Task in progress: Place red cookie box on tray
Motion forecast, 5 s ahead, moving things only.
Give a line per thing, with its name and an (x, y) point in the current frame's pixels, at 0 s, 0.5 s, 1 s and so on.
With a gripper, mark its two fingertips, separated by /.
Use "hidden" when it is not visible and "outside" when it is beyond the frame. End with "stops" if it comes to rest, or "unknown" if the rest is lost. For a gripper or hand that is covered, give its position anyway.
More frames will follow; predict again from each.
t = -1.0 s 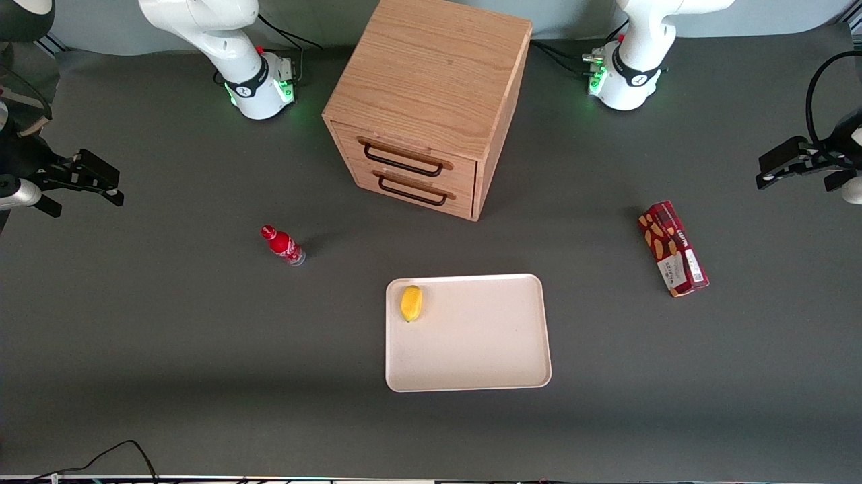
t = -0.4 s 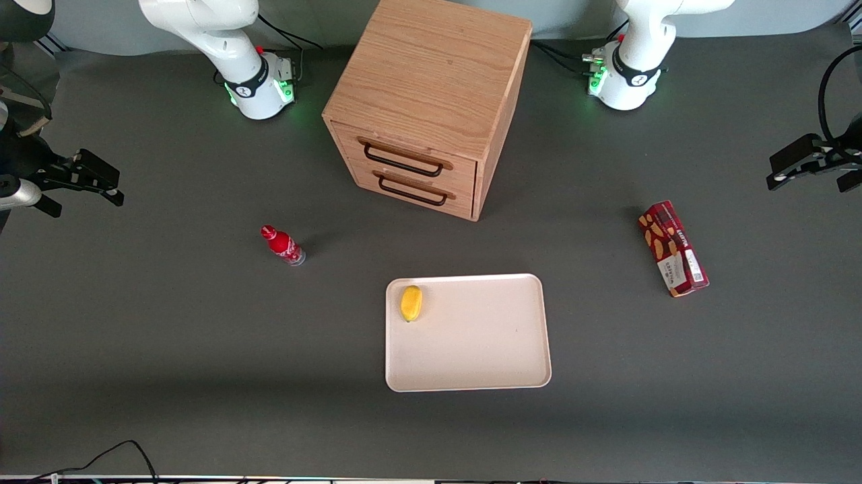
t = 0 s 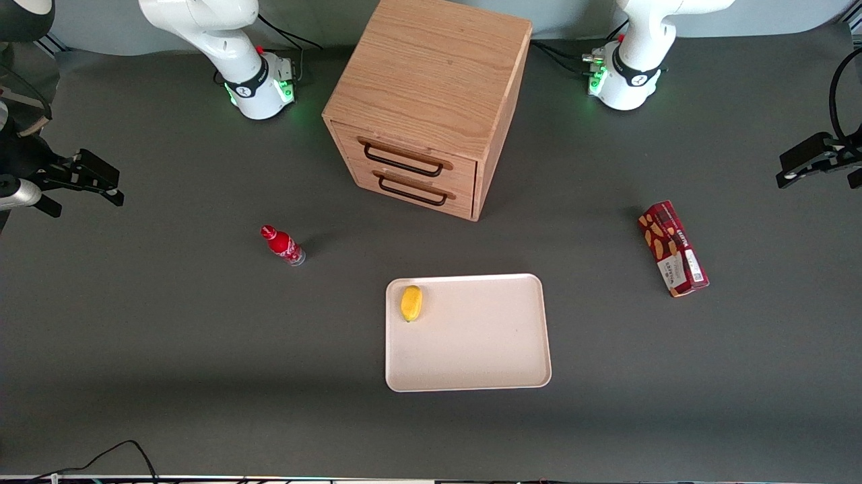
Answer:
red cookie box: (673, 249) (673, 249) (673, 249) (673, 249) (673, 249) (673, 249) (673, 249) (663, 255) (601, 270) (537, 296) (517, 314)
gripper: (780, 183)/(847, 183) (774, 195)/(838, 193) (754, 222)/(812, 221) (714, 249)/(762, 247) (687, 255)/(728, 253) (669, 260)/(705, 257) (678, 260)/(685, 259) (678, 268)/(684, 268) (605, 279)/(611, 279) (533, 313)/(539, 313) (521, 328)/(527, 328)

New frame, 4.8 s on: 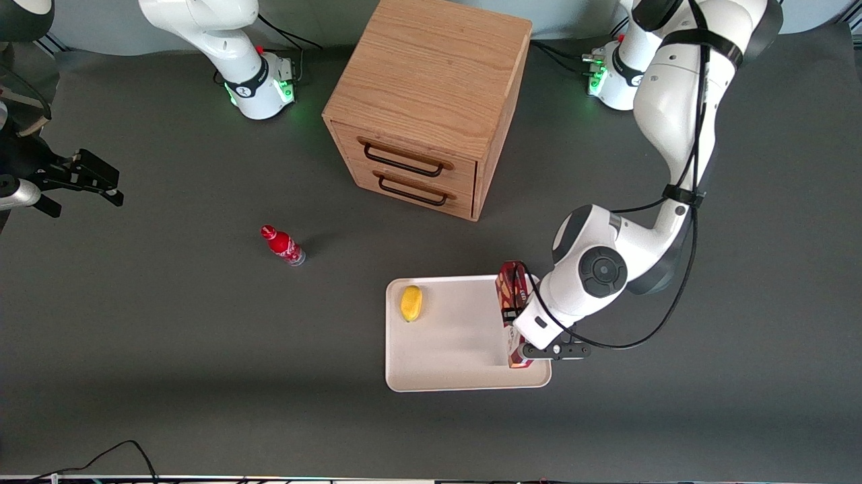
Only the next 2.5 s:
gripper: (517, 326)/(523, 326) (523, 327)/(528, 328) (517, 334)/(550, 335) (599, 311)/(649, 310) (707, 242)/(767, 243) (751, 170)/(814, 173)

